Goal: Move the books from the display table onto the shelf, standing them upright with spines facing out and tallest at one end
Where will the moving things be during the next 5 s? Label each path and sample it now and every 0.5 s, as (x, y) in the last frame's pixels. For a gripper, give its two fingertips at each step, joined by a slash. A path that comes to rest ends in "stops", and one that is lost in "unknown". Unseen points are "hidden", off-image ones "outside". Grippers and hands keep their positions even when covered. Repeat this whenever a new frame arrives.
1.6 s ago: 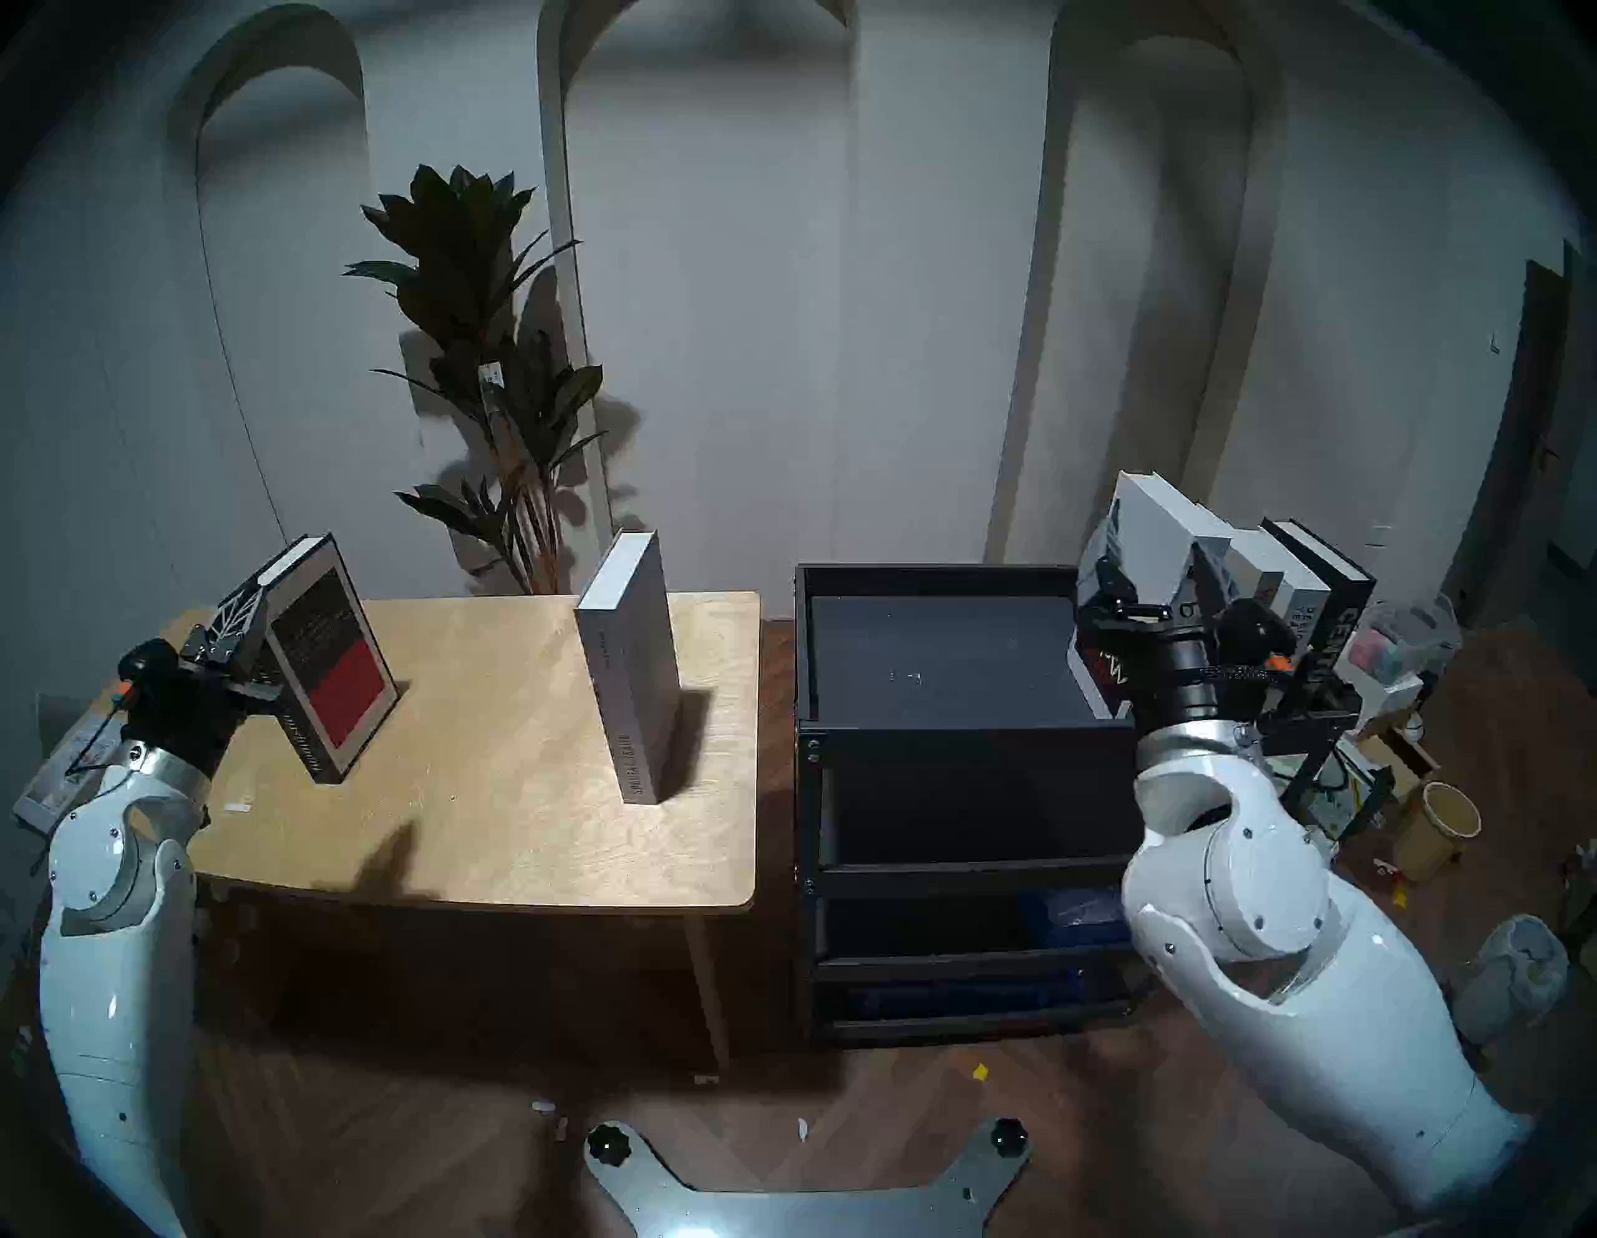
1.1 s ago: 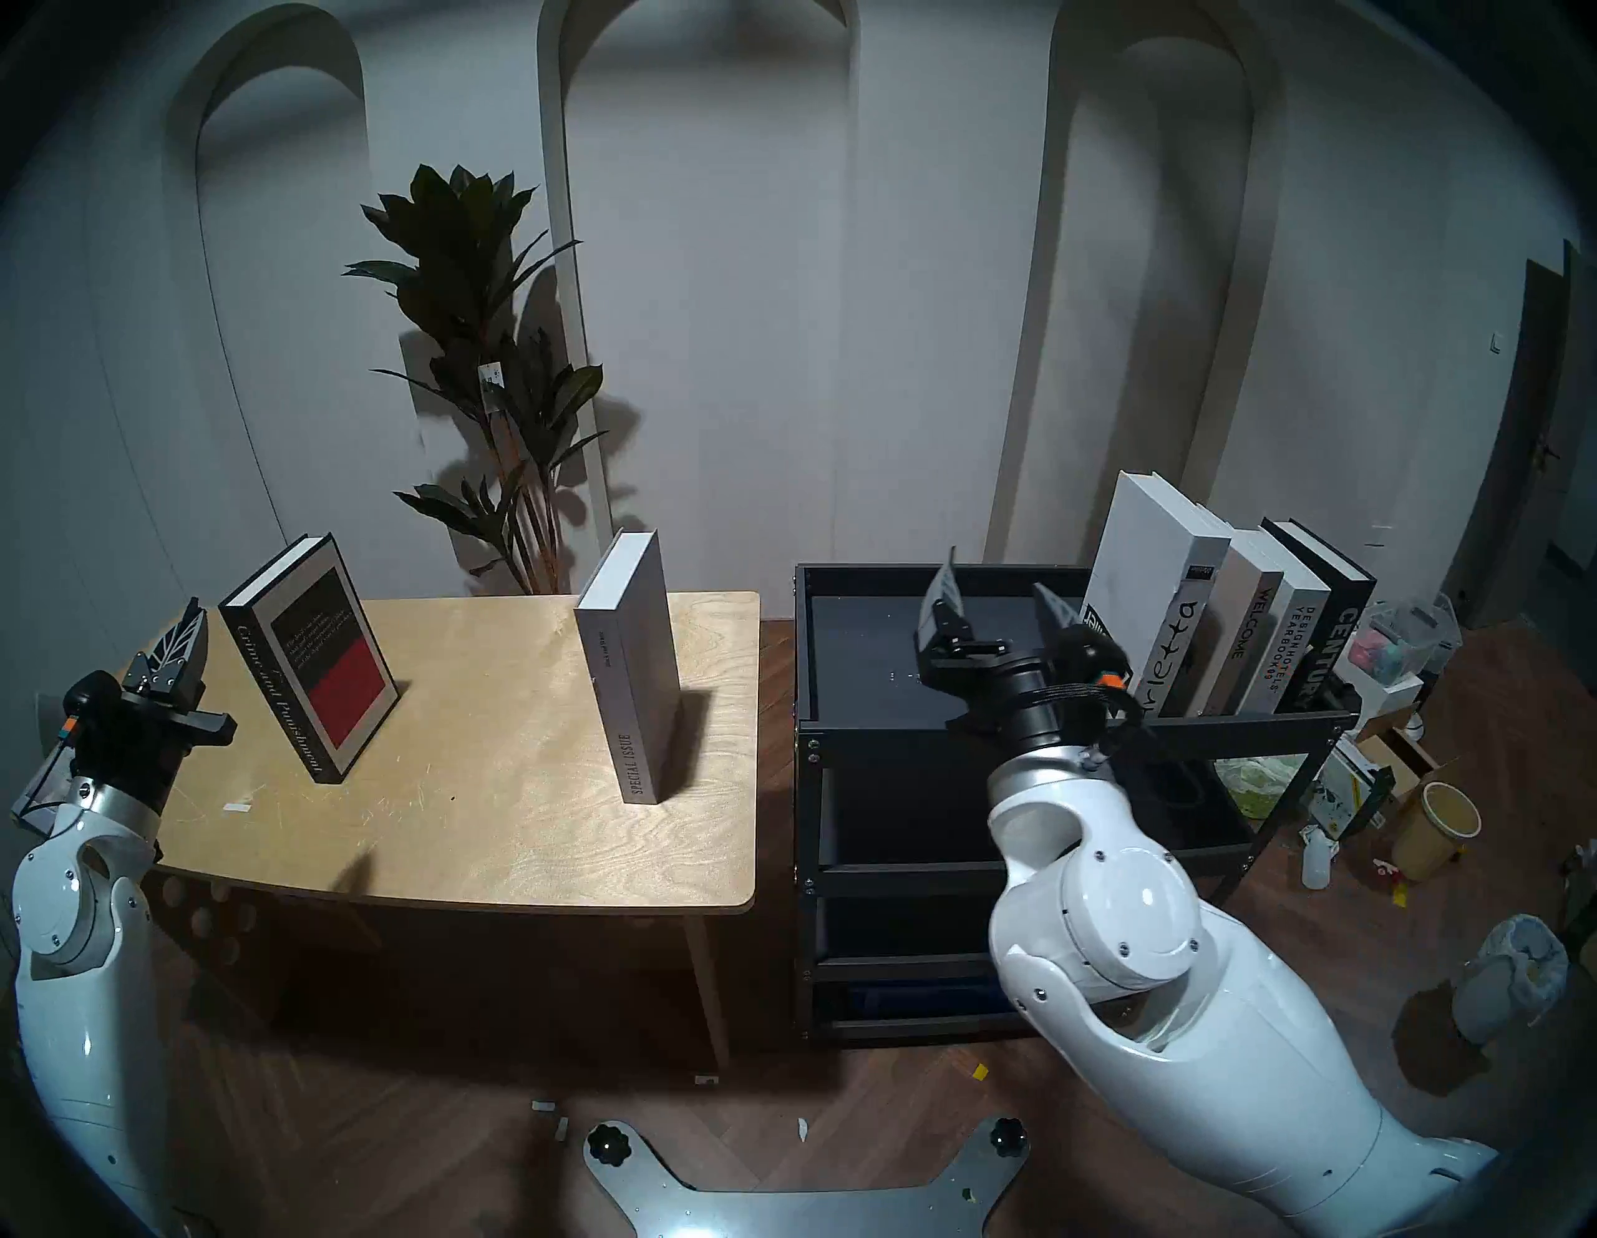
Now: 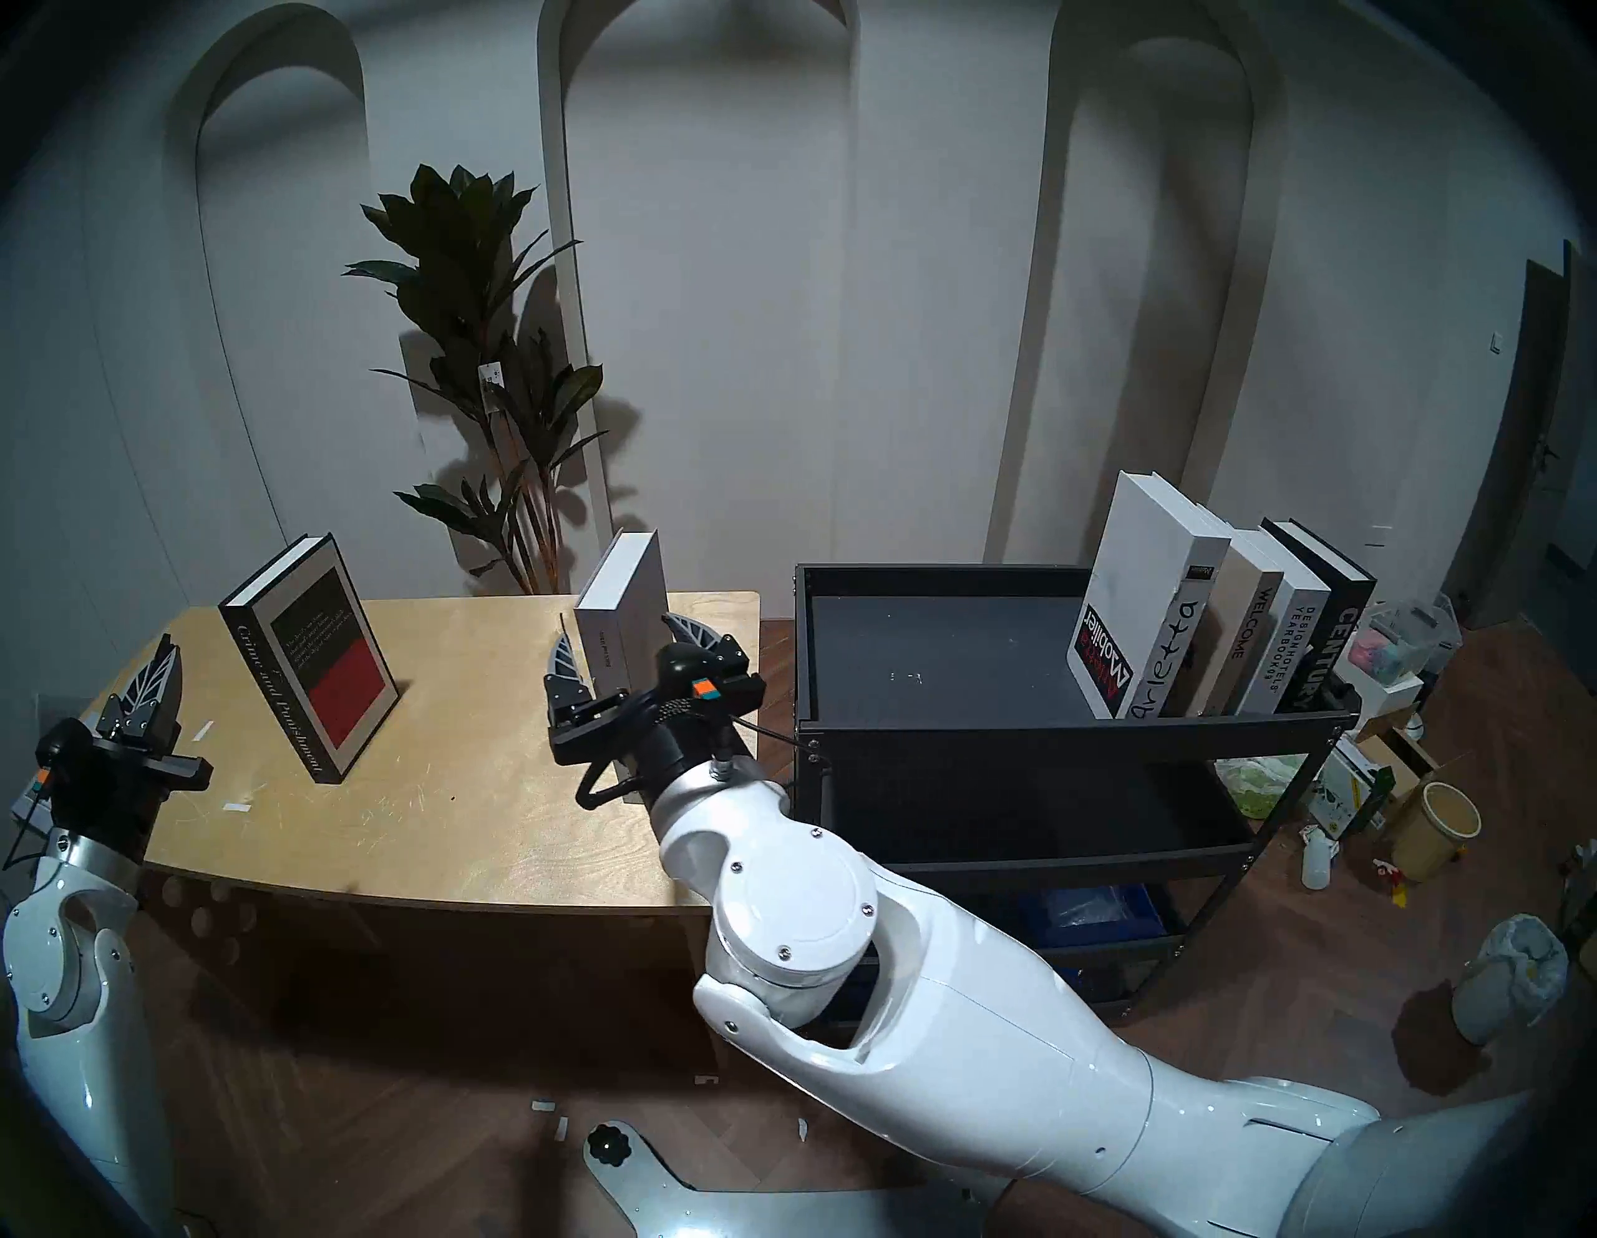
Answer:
grey hardcover book: (631, 666) (631, 666) (631, 666) (631, 666) (631, 666) (630, 639) (629, 595) (627, 550) (662, 473) (742, 410) (835, 370)
robot's left gripper: (161, 652)/(164, 652) (136, 673)/(138, 673) (111, 686)/(112, 686) (102, 706)/(103, 706) (101, 701)/(102, 701) (106, 685)/(108, 685) (101, 672)/(103, 672) (104, 670)/(106, 670) (124, 671)/(125, 671) (144, 667)/(146, 668) (150, 663)/(152, 663)
robot's right gripper: (660, 624)/(563, 644) (639, 617)/(548, 630) (623, 625)/(532, 625) (612, 625)/(523, 620) (611, 603)/(527, 597) (656, 611)/(578, 600) (631, 599)/(598, 593) (614, 535)/(579, 528) (672, 440)/(635, 431) (739, 368)/(701, 357) (841, 337)/(804, 327)

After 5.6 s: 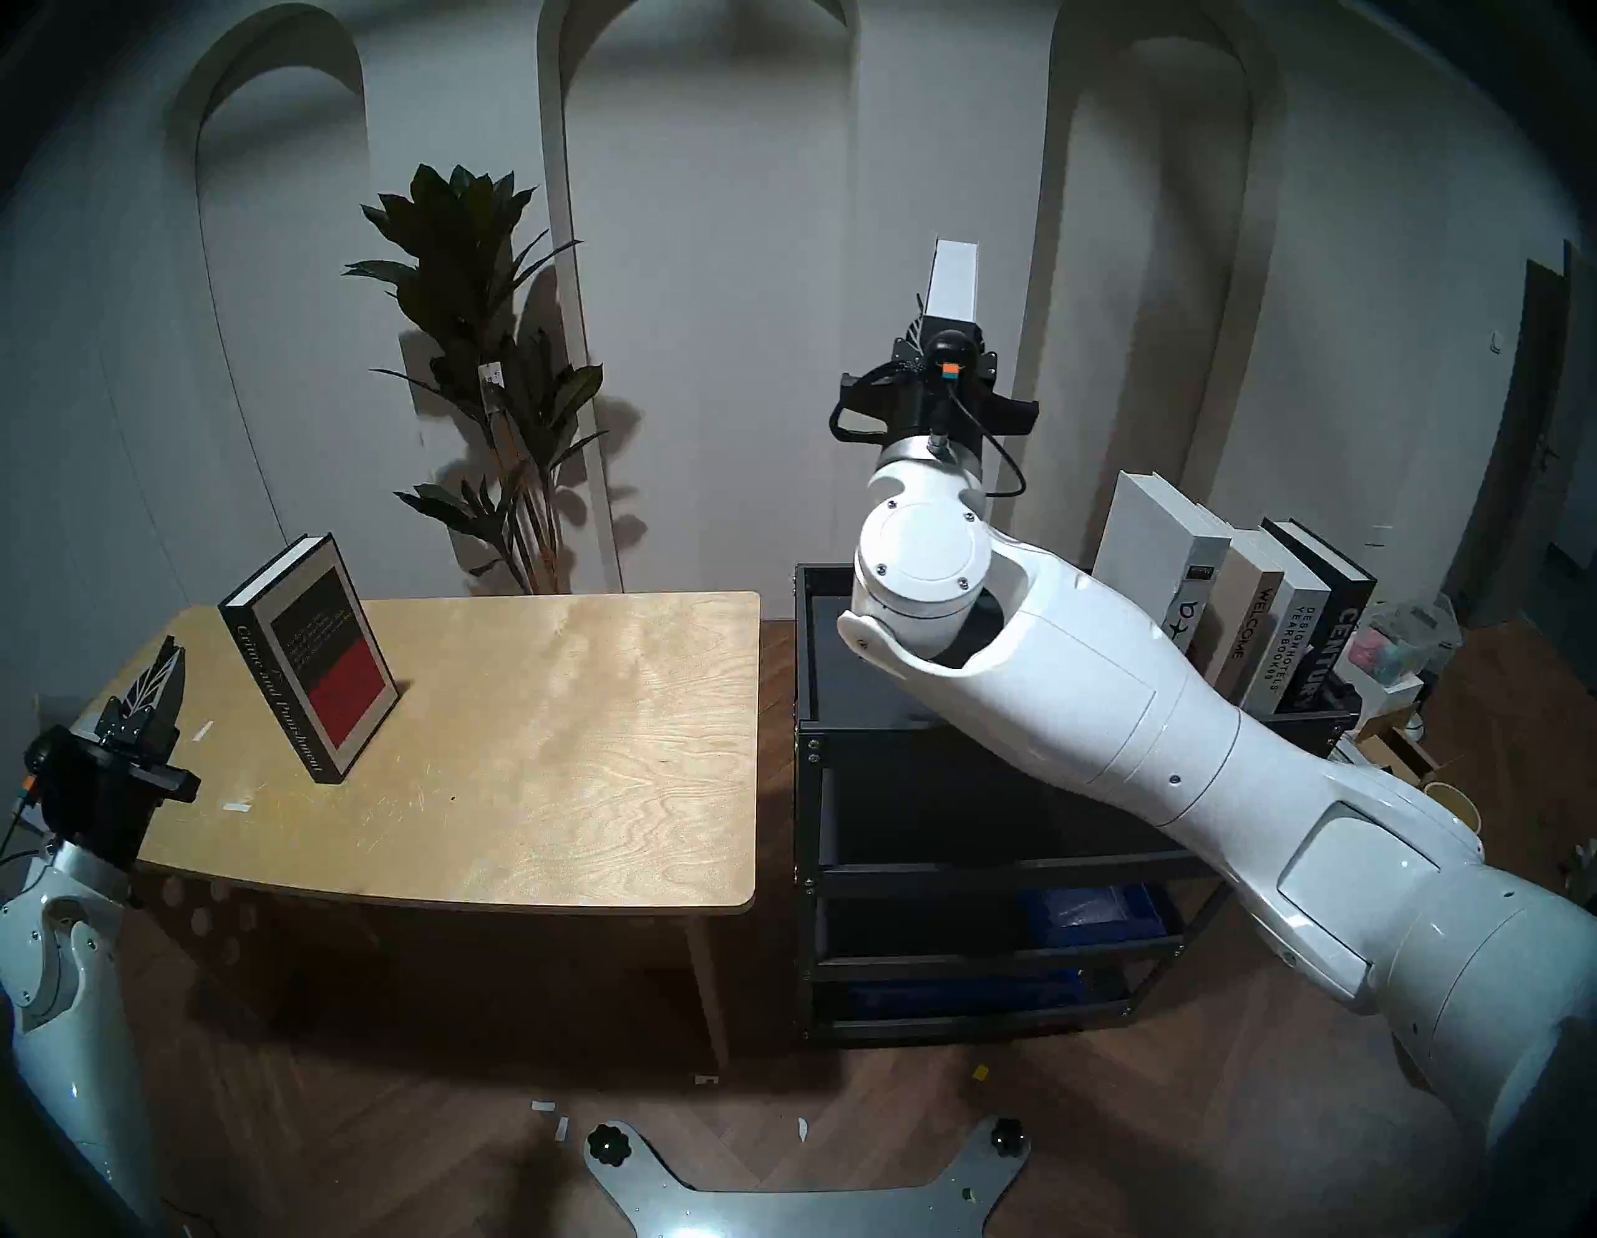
grey hardcover book: (946, 369) (991, 432) (996, 542) (1026, 582) (1031, 572) (1036, 563) (1041, 554) (1028, 566) (1027, 584) (1043, 587) (1060, 589)
robot's left gripper: (163, 657)/(165, 657) (181, 655)/(183, 656) (206, 652)/(208, 653) (234, 650)/(236, 651) (253, 647)/(256, 648) (250, 667)/(252, 667) (240, 679)/(243, 679) (258, 665)/(260, 665) (259, 657)/(261, 658) (272, 654)/(275, 654) (290, 666)/(292, 667)
robot's right gripper: (950, 323)/(913, 317) (990, 365)/(954, 364) (991, 451)/(958, 456) (1015, 481)/(984, 488) (1053, 462)/(1024, 467) (1092, 421)/(1060, 423) (1061, 471)/(1029, 471) (1047, 480)/(1016, 481) (1033, 508)/(1002, 509) (1059, 519)/(1029, 520) (1085, 518)/(1053, 519)

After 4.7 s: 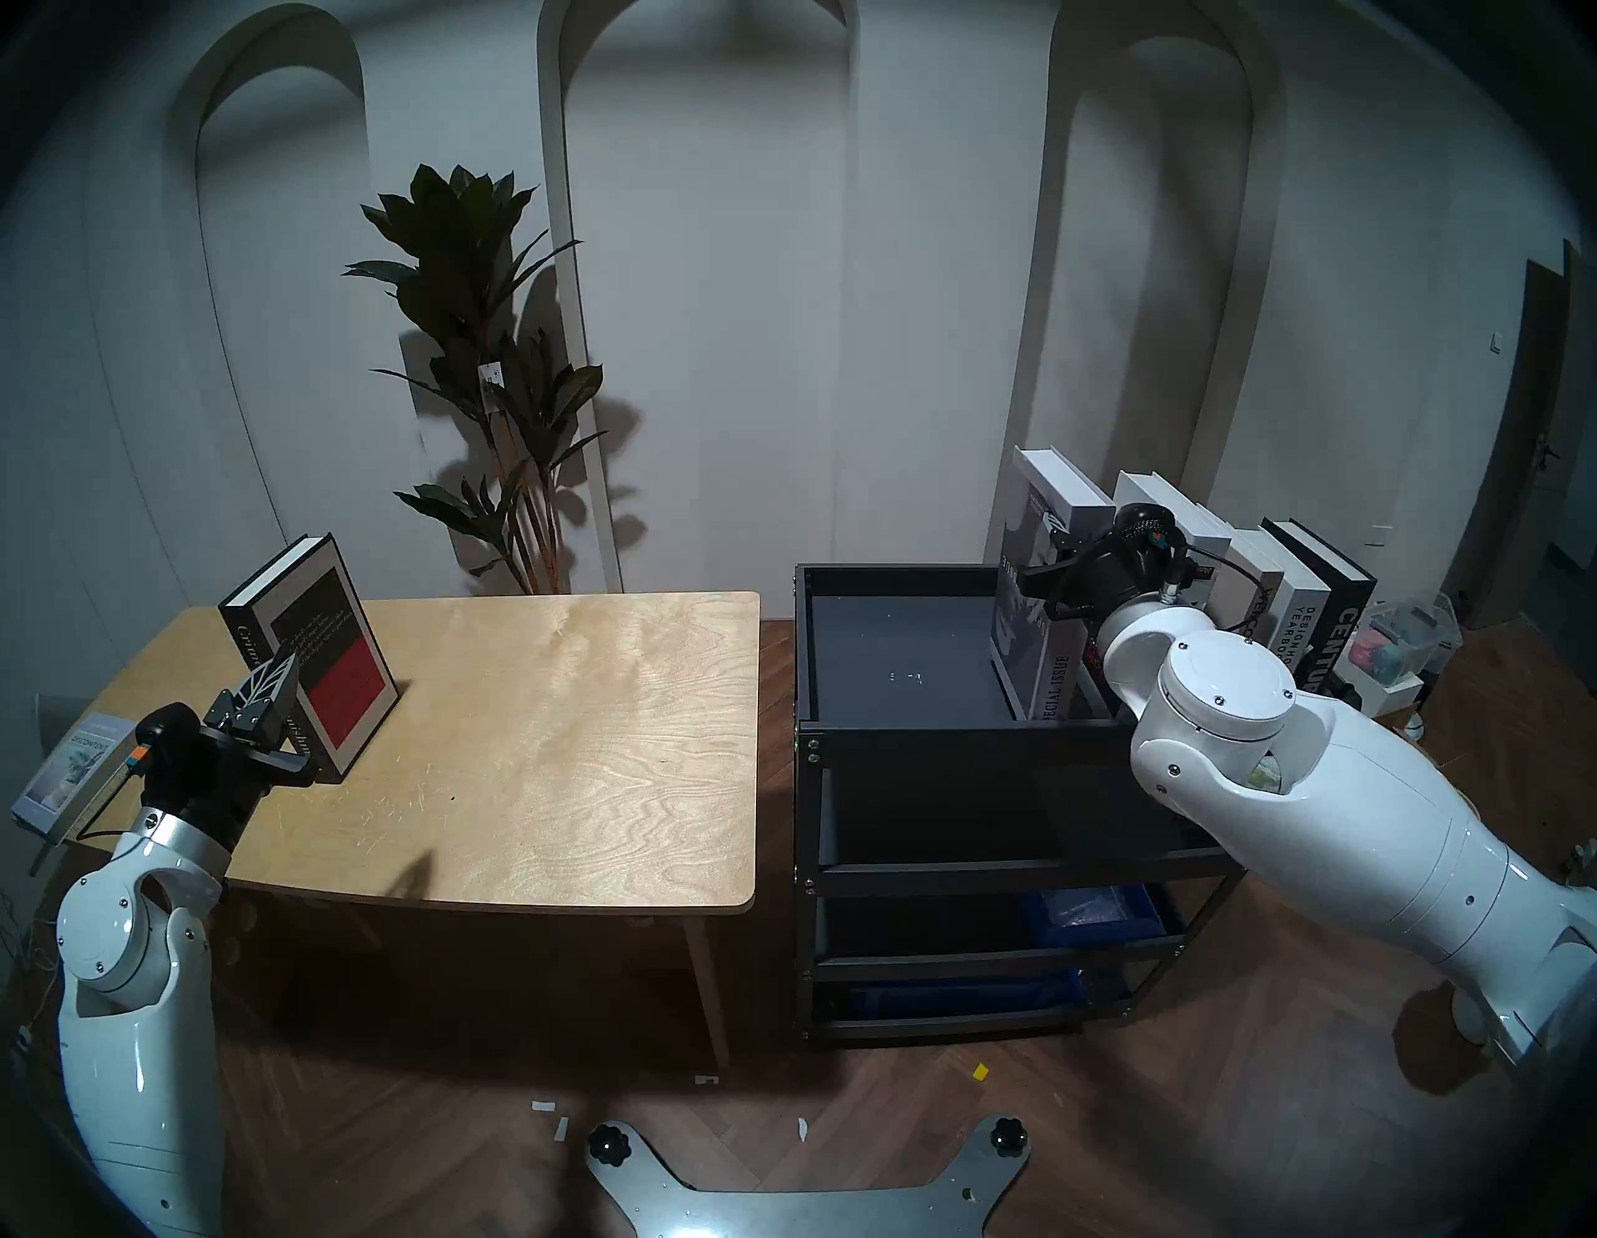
robot's left gripper: (280, 659)/(283, 660) (296, 671)/(298, 672) (308, 671)/(310, 671) (320, 662)/(323, 663) (323, 658)/(325, 658) (296, 658)/(299, 658) (257, 662)/(259, 662) (253, 659)/(256, 660) (290, 660)/(292, 661) (274, 651)/(276, 652) (269, 649)/(272, 650)
robot's right gripper: (1069, 514)/(1038, 515) (1088, 536)/(1057, 537) (1102, 551)/(1067, 551) (1131, 557)/(1054, 556) (1137, 534)/(1058, 532) (1182, 466)/(1099, 454) (1099, 570)/(1014, 565) (1070, 750)/(986, 758) (1070, 746)/(989, 758) (1015, 773)/(940, 784) (1004, 755)/(928, 759)

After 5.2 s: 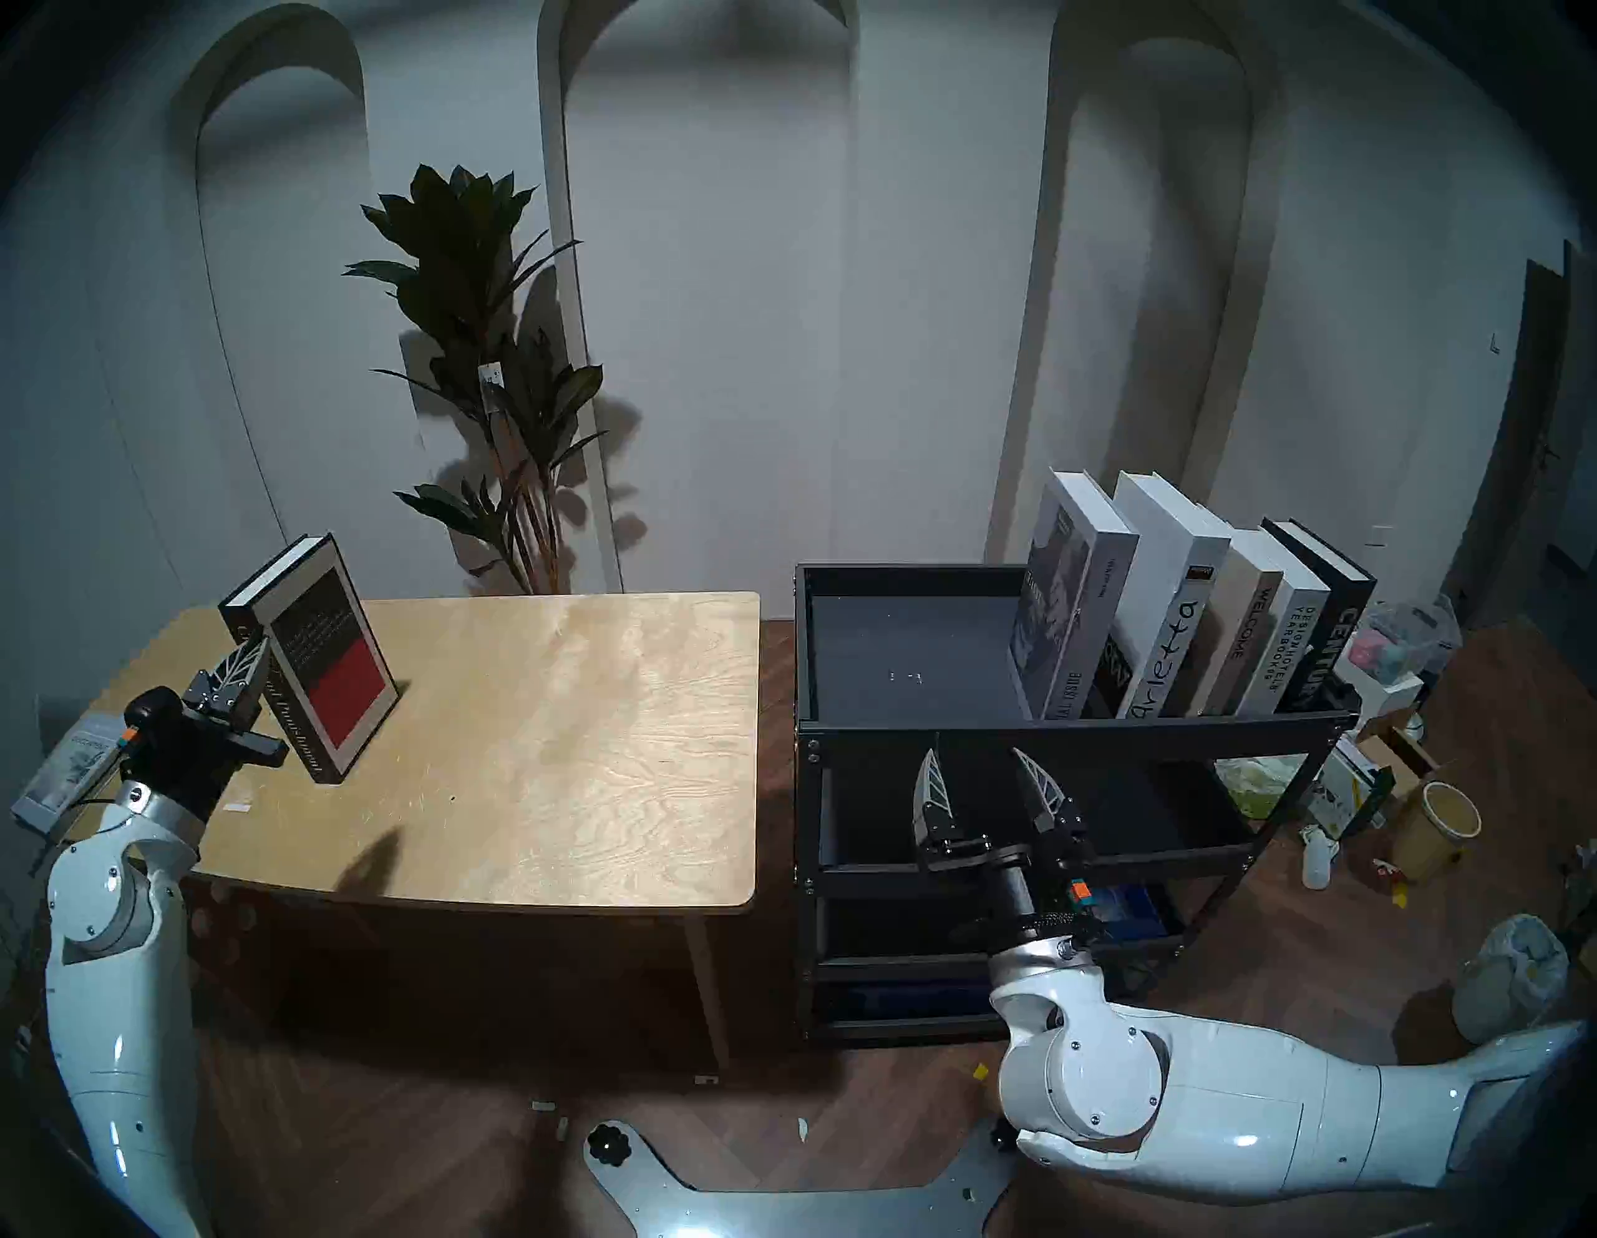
black and red book: (314, 656) (314, 656) (314, 656) (314, 656) (314, 656) (314, 656) (314, 656) (323, 652) (351, 600) (437, 491) (599, 397)
robot's left gripper: (253, 644)/(255, 645) (199, 603)/(201, 604) (194, 554)/(196, 555) (181, 568)/(238, 576) (187, 579)/(243, 586) (199, 593)/(254, 598) (210, 603)/(265, 607) (240, 621)/(292, 618) (284, 594)/(304, 592) (340, 454)/(361, 453) (526, 353)/(546, 355)

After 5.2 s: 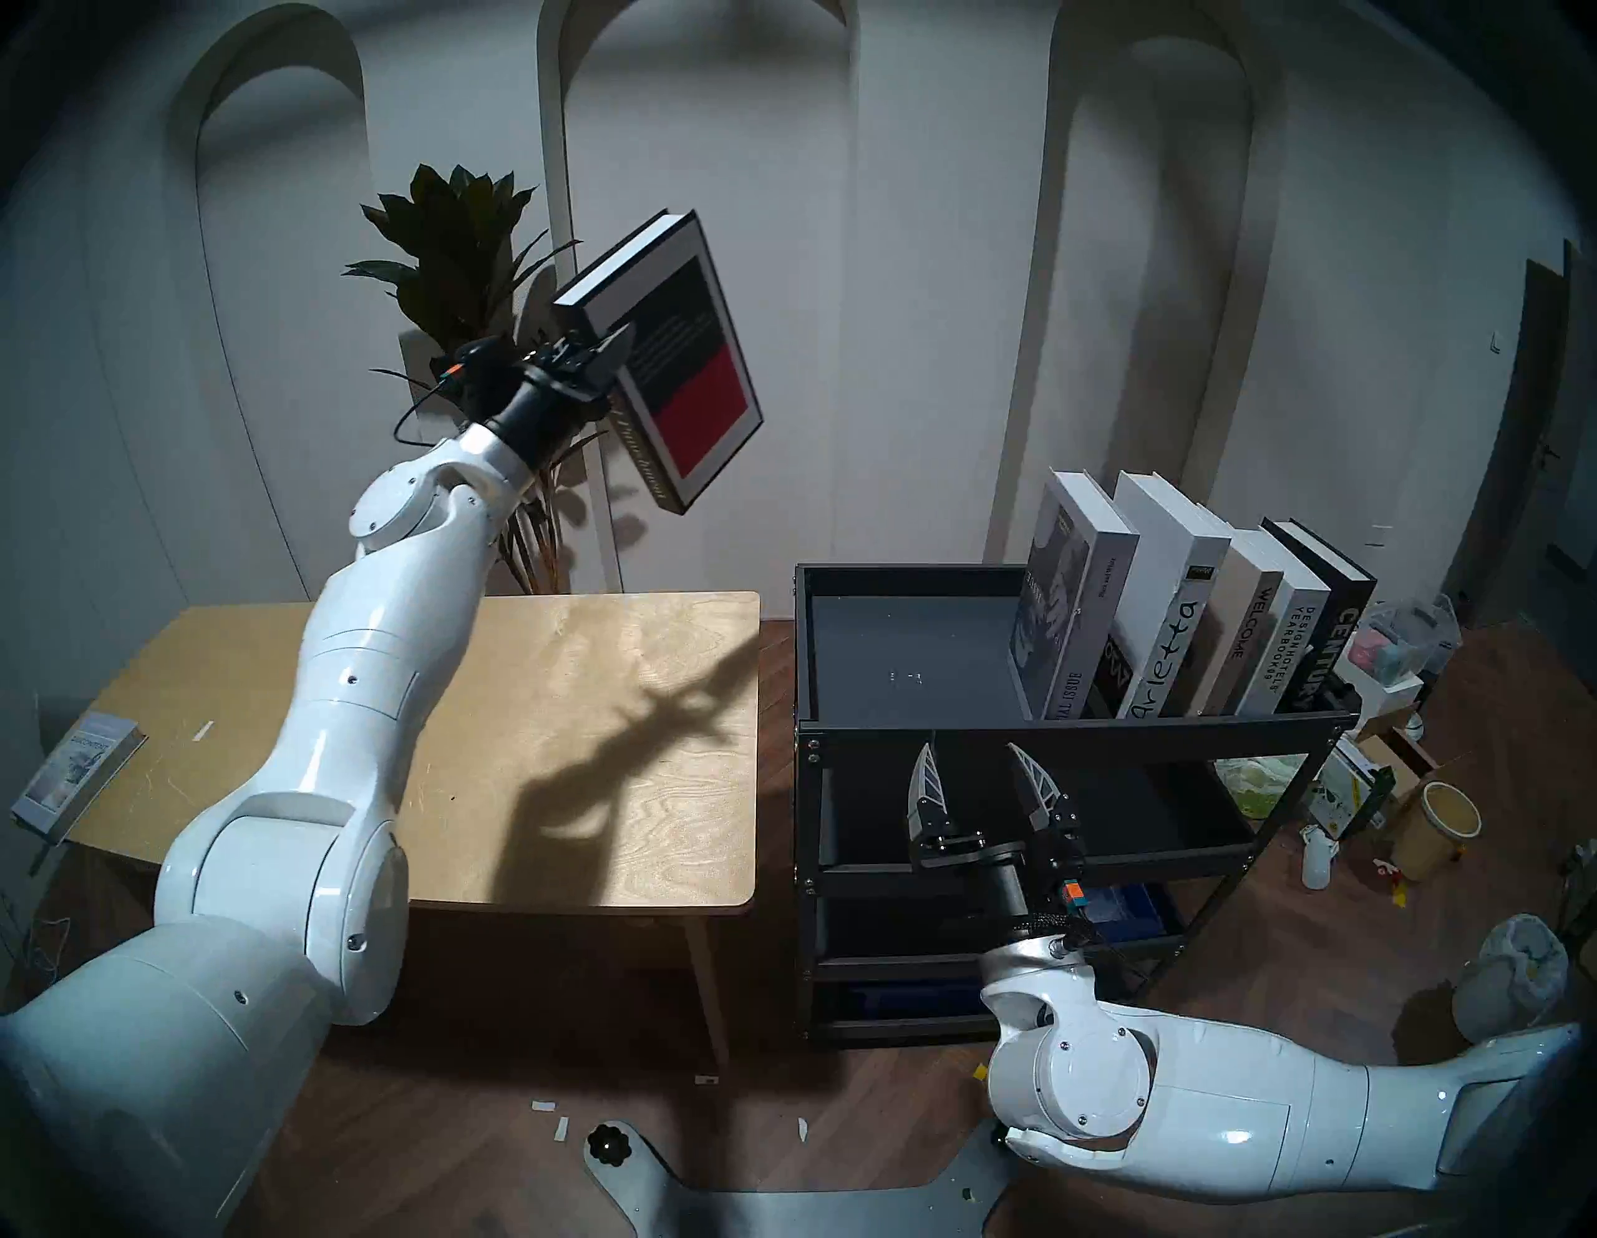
black and red book: (664, 359) (680, 380) (736, 383) (778, 431) (802, 507) (828, 523) (827, 540) (834, 555) (871, 538) (928, 517) (926, 522)
robot's left gripper: (595, 320)/(615, 322) (632, 325)/(653, 322) (659, 338)/(680, 330) (727, 363)/(750, 353) (747, 464)/(771, 456) (792, 454)/(821, 446) (786, 481)/(820, 476) (806, 483)/(838, 477) (848, 465)/(879, 457) (912, 445)/(943, 440) (907, 455)/(938, 451)

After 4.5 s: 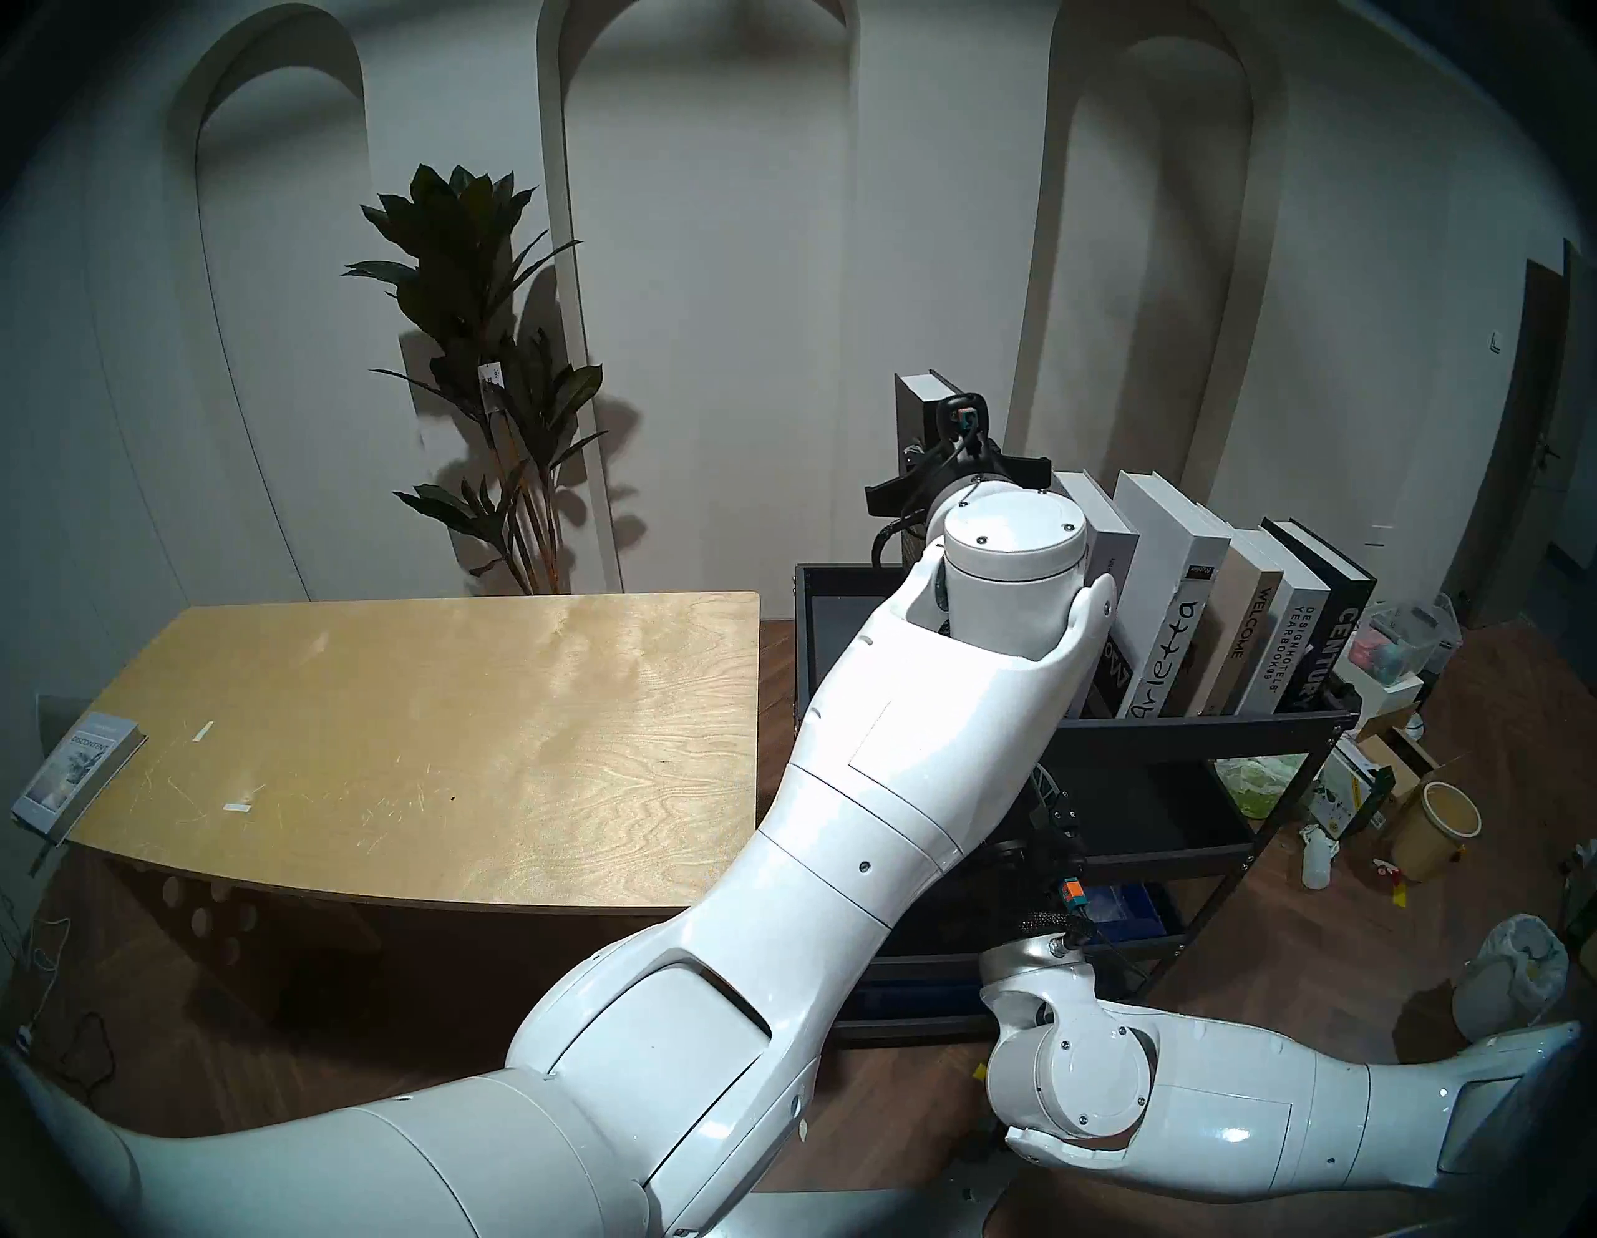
black and red book: (928, 517) (926, 522) (921, 551) (915, 580) (922, 592) stops
robot's left gripper: (912, 445)/(943, 440) (907, 455)/(938, 451) (899, 487)/(929, 484) (896, 525)/(925, 522) (885, 535)/(937, 530) (878, 540)/(956, 534) (882, 529)/(962, 523) (902, 495)/(987, 486) (902, 439)/(995, 425) (788, 307)/(889, 279) (511, 193)/(621, 151)

